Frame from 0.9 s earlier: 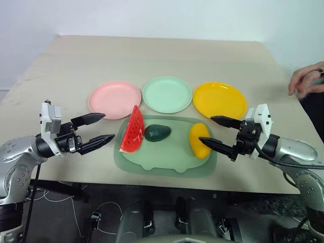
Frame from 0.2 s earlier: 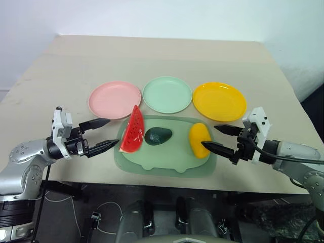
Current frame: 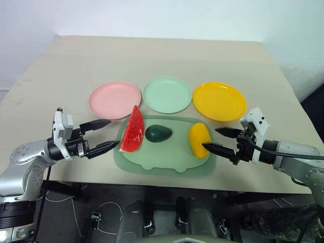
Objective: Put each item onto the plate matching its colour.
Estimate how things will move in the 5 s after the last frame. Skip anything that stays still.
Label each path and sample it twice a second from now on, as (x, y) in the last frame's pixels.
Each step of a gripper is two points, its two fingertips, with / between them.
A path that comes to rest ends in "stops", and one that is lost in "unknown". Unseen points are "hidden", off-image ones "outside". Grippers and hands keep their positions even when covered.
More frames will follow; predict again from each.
yellow mango: (200, 140) (199, 140) (199, 135) (210, 107) (215, 95) (212, 94) stops
dark green avocado: (158, 133) (157, 130) (157, 134) (156, 134) (155, 134) (153, 134) (154, 134) (154, 134) (154, 134) (154, 126) (156, 98)
left gripper: (111, 121)/(120, 141) (115, 119)/(124, 139) (116, 117)/(125, 138) (114, 114)/(124, 134) (112, 114)/(123, 134) (110, 112)/(121, 132) (109, 111)/(121, 131) (109, 112)/(121, 132) (108, 114)/(120, 134) stops
right gripper: (215, 130)/(201, 144) (209, 130)/(194, 140) (205, 129)/(188, 139) (215, 102)/(199, 113) (219, 90)/(205, 100) (214, 88)/(201, 101) (179, 103)/(171, 122) (161, 113)/(155, 132) (150, 123)/(146, 142) (149, 116)/(144, 134) (154, 91)/(144, 104)

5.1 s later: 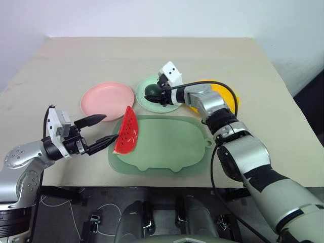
dark green avocado: (156, 92) (160, 97) (163, 102) (164, 102) (165, 102) (167, 102) stops
red watermelon slice: (127, 133) (125, 133) (124, 133) (126, 132) (129, 131) (130, 131) (132, 131) (133, 131) (133, 129) (120, 101) (115, 90)
left gripper: (107, 116)/(118, 135) (106, 117)/(118, 136) (105, 116)/(117, 136) (105, 112)/(119, 131) (105, 108)/(121, 126) (110, 107)/(129, 120) (122, 115)/(142, 123) (125, 129)/(144, 133) (125, 127)/(142, 132) (112, 100)/(130, 103) (106, 91)/(124, 93)
right gripper: (154, 85)/(144, 97) (158, 79)/(146, 92) (161, 69)/(147, 80) (168, 87)/(156, 102) (174, 105)/(164, 124) (176, 112)/(167, 132) (177, 111)/(169, 132) (179, 111)/(171, 132) (181, 110)/(172, 131) (183, 108)/(173, 128) (184, 106)/(174, 126)

